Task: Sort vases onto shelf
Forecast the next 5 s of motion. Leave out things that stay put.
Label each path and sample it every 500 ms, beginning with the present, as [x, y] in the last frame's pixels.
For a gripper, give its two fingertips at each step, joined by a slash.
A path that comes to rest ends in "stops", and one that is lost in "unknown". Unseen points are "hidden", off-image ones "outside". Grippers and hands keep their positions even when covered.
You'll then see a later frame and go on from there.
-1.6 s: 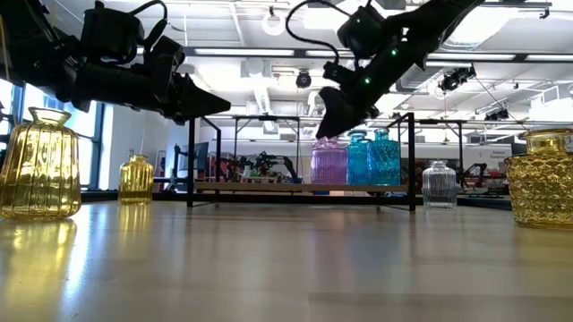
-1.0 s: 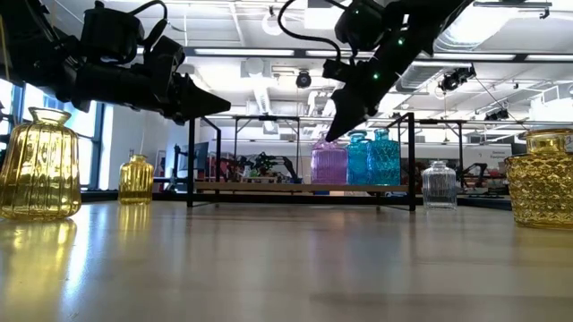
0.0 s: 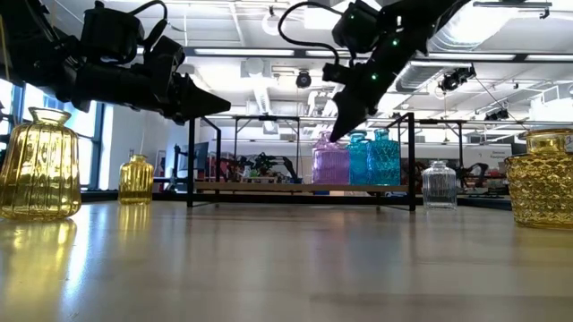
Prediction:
robot's right gripper: [331, 141]/[331, 141] [339, 140]/[340, 140] [343, 152]/[343, 152] [362, 120]/[362, 120] [378, 114]/[379, 114] [380, 127]/[380, 126] [378, 128]/[378, 128] [378, 122]/[378, 122] [390, 130]/[390, 130] [386, 130]/[386, 129] [357, 106]/[357, 106]

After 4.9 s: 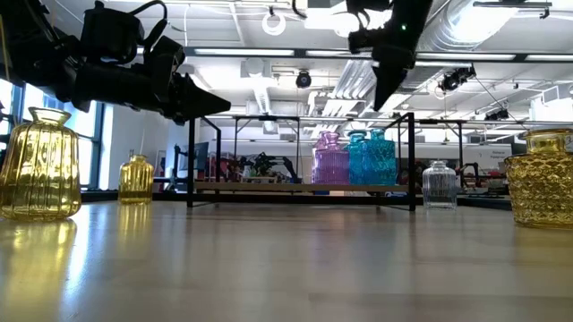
yellow tapered ribbed vase: [41, 166] [41, 166] [41, 166] [41, 166] [41, 166] [41, 166] [39, 165] [121, 120] [215, 107] [269, 135] [277, 154]
robot's left gripper: [231, 107]/[231, 107] [220, 73]/[220, 72] [201, 88]/[201, 87] [125, 81]/[122, 76] [67, 97]/[48, 86] [68, 119]/[52, 110] [42, 127]/[34, 123] [127, 87]/[127, 86] [226, 65]/[226, 65] [267, 113]/[267, 113] [270, 127]/[270, 127]
robot's right gripper: [373, 111]/[373, 111] [316, 109]/[316, 109] [308, 96]/[308, 96] [309, 93]/[309, 93] [313, 103]/[313, 103] [315, 108]/[315, 108] [315, 108]/[315, 108] [319, 114]/[319, 114] [336, 99]/[336, 99] stops

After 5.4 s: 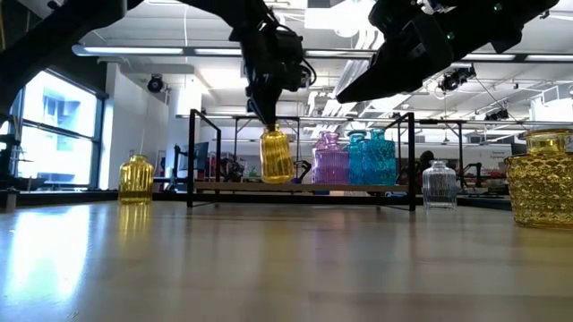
robot's left gripper: [270, 132]/[270, 131] [272, 133]/[274, 130] [283, 106]/[284, 104] [293, 65]/[293, 65] [243, 48]/[243, 48] [221, 60]/[221, 60] [219, 64]/[219, 64] stops
robot's right gripper: [339, 99]/[339, 99] [339, 99]/[339, 99] [342, 105]/[342, 105] [326, 80]/[326, 80] [265, 78]/[265, 78] [259, 130]/[259, 130] [279, 142]/[279, 142] [266, 135]/[266, 135] [274, 140]/[274, 140] [281, 111]/[282, 111] [277, 121]/[277, 121]

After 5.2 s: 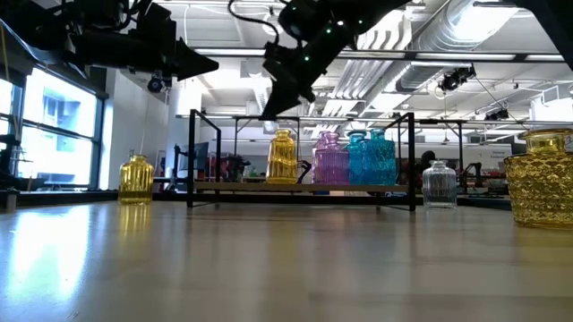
yellow tapered ribbed vase: [282, 158] [282, 158] [291, 159] stops
robot's right gripper: [263, 118]/[263, 118] [268, 143]/[268, 143] [274, 135]/[274, 135] [296, 148]/[296, 148] [296, 144]/[296, 144] [287, 152]/[287, 152] [290, 150]/[290, 150] [291, 150]/[291, 150] [303, 153]/[303, 153] [298, 149]/[298, 149] [295, 147]/[295, 147]

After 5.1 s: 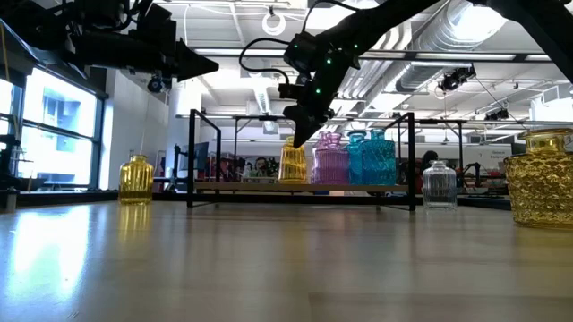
yellow diamond-textured vase: [550, 181] [550, 181] [550, 181] [549, 181] [549, 181] [549, 181] [549, 181] [549, 181] [538, 181] [507, 170] [413, 120]
robot's right gripper: [295, 147]/[295, 147] [296, 148]/[296, 148] [295, 147]/[295, 147] [274, 133]/[274, 133] [283, 97]/[283, 97] [449, 89]/[451, 91] [513, 101]/[515, 102] [540, 137]/[537, 138] [533, 145]/[530, 147] [501, 144]/[501, 144] [418, 90]/[418, 90]

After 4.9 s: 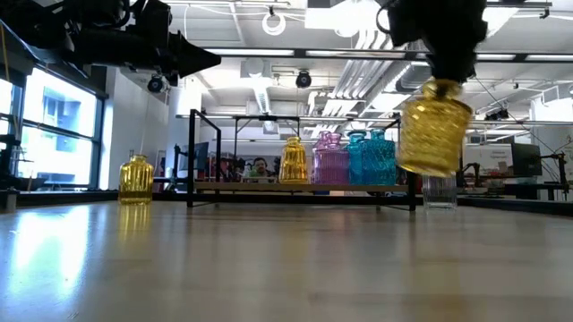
yellow diamond-textured vase: [434, 130] [329, 82] [291, 119] [293, 143] [294, 154] [293, 158] stops
robot's right gripper: [437, 100]/[437, 101] [339, 59]/[339, 60] [296, 101]/[296, 102] [297, 120]/[298, 121] [300, 131]/[300, 131] [295, 138]/[296, 139] [291, 138]/[294, 139] [292, 118]/[295, 119] [288, 105]/[288, 105] [285, 151]/[285, 151] [288, 157]/[288, 157]

